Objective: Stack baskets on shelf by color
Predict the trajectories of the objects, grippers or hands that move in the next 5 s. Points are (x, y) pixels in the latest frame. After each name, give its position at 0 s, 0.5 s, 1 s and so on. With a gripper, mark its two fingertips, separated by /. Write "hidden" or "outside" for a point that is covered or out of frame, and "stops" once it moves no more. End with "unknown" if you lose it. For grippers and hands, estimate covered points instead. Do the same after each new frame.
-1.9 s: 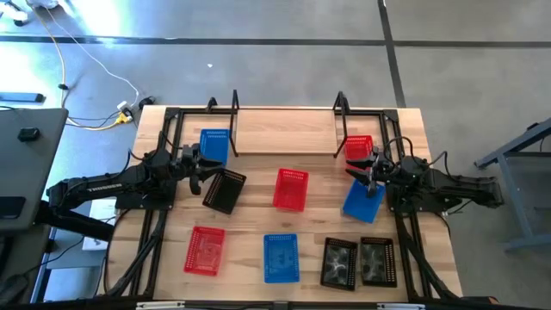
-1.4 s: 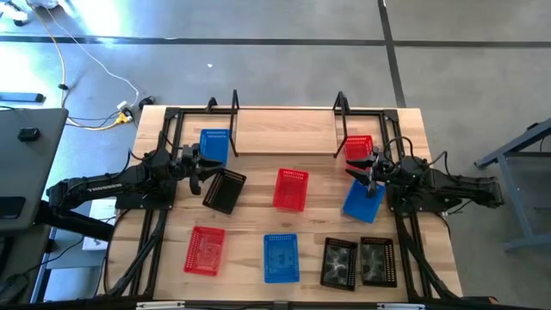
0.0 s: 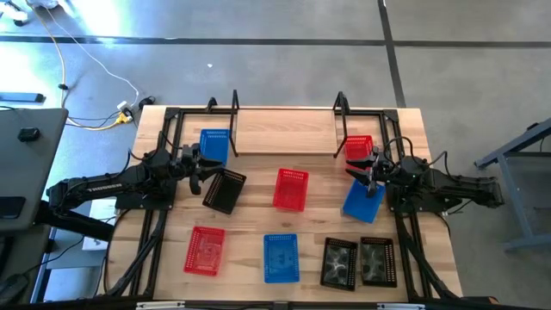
blue plastic basket: (363, 199) (363, 199) (363, 199) (363, 199) (363, 199) (363, 199) (363, 199) (363, 199) (348, 193) (333, 186) (319, 180)
robot's right gripper: (345, 169)/(346, 163) (345, 169)/(345, 163) (352, 159)/(352, 155) (368, 151)/(368, 148) (361, 176)/(364, 172) (358, 199)/(362, 194) (357, 215)/(361, 209) (355, 221)/(359, 215) (357, 220)/(357, 219) (339, 219)/(340, 219) (322, 197)/(322, 197)

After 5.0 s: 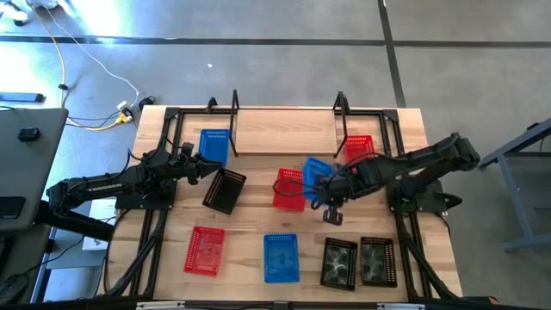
blue plastic basket: (319, 180) (315, 141) (319, 129) stops
robot's left gripper: (223, 165)/(223, 166) (223, 165)/(223, 166) (223, 165)/(223, 166) (223, 165)/(223, 166) (223, 165)/(223, 166) (223, 165)/(223, 166) (223, 167)/(223, 171) (218, 155)/(216, 161) (227, 154)/(226, 163) (222, 188)/(219, 196) (207, 234)/(203, 242)
robot's right gripper: (322, 197)/(322, 197) (322, 155)/(322, 155) (323, 147)/(323, 147) (324, 147)/(324, 147) (325, 147)/(325, 147) (324, 149)/(324, 145) (322, 147)/(323, 142) (308, 138)/(310, 133) (305, 133)/(308, 128) (310, 130)/(313, 125) (313, 127)/(316, 122)

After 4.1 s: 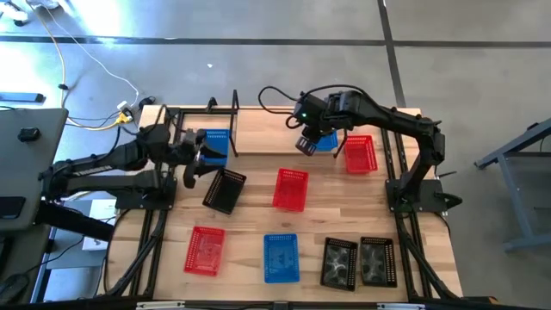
red plastic basket: (205, 251) (205, 251) (205, 251) (205, 251) (205, 251) (205, 251) (206, 253) (208, 260) (212, 267) (226, 235) (241, 194)
robot's left gripper: (227, 158)/(226, 167) (220, 198)/(217, 205) (205, 238)/(201, 247) (192, 256)/(190, 266) (187, 261)/(186, 272) (194, 267)/(192, 277) (198, 269)/(198, 278) (202, 278)/(202, 279) (209, 285)/(209, 286) (227, 260)/(227, 261) (238, 214)/(238, 215)
robot's right gripper: (306, 133)/(309, 128) (311, 129)/(314, 124) (314, 126)/(317, 121) stops

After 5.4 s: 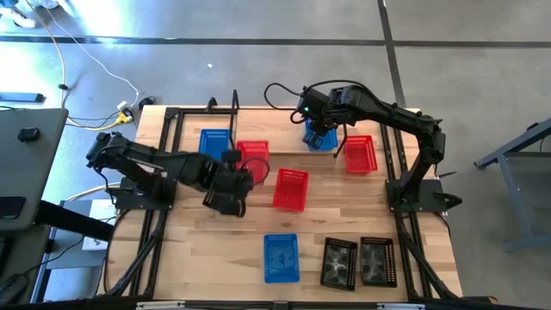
red plastic basket: (252, 162) (257, 133) (258, 127) (254, 128) stops
robot's left gripper: (245, 181)/(245, 181) (253, 152)/(253, 152) (254, 143)/(254, 144) (252, 143)/(252, 143) (251, 144)/(251, 144) (249, 142)/(249, 144) (248, 142)/(248, 148) (248, 145)/(248, 152) (248, 157)/(248, 164) (247, 173)/(247, 180) (246, 182)/(246, 189)
robot's right gripper: (315, 125)/(318, 121) (315, 125)/(318, 121) (315, 125)/(318, 121) (315, 125)/(318, 121) (316, 128)/(320, 124) (315, 134)/(319, 130) (312, 152)/(316, 148) (313, 182)/(315, 177) (325, 225)/(327, 219) (341, 256)/(343, 247) (346, 284)/(346, 272)

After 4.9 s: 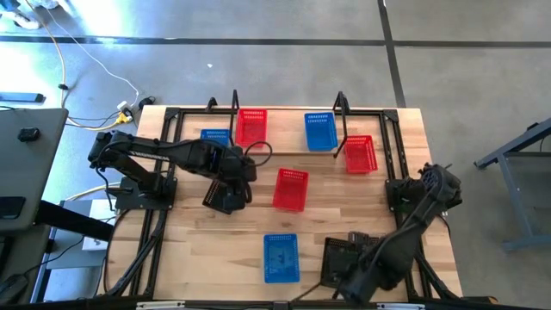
black plastic basket: (339, 263) (339, 263) (339, 263) (339, 263) (336, 263) (329, 248) (310, 214) (293, 179) (286, 145) (284, 132) (284, 129)
robot's left gripper: (246, 181)/(247, 188) (246, 183)/(246, 190) (246, 183)/(246, 190) (246, 183)/(246, 190) (246, 183)/(246, 190) (242, 183)/(243, 190) (237, 180)/(238, 187) (233, 164)/(235, 171) (230, 152)/(231, 158) (227, 145)/(229, 151) (225, 143)/(228, 149)
robot's right gripper: (346, 279)/(346, 267) (347, 296)/(346, 285) (344, 298)/(342, 287) (344, 295)/(343, 285) (345, 289)/(345, 289) (341, 273)/(341, 273) (320, 236)/(320, 236) (304, 197)/(304, 197) (295, 164)/(295, 164) (292, 149)/(292, 149) (292, 143)/(292, 143)

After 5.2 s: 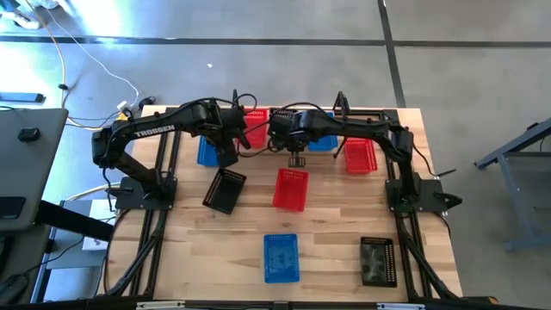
robot's left gripper: (225, 143)/(227, 149) (223, 144)/(226, 149) (223, 144)/(226, 150) (224, 144)/(226, 151) (227, 153)/(229, 162) (243, 169)/(243, 179) (265, 179)/(264, 190) (277, 196)/(274, 206) (284, 205)/(280, 215) stops
robot's right gripper: (292, 144)/(292, 144) (293, 146)/(293, 146) (292, 144)/(292, 141) (292, 146)/(293, 141) (299, 137)/(302, 133) (310, 132)/(313, 128) (320, 125)/(323, 121) (334, 121)/(337, 117) stops

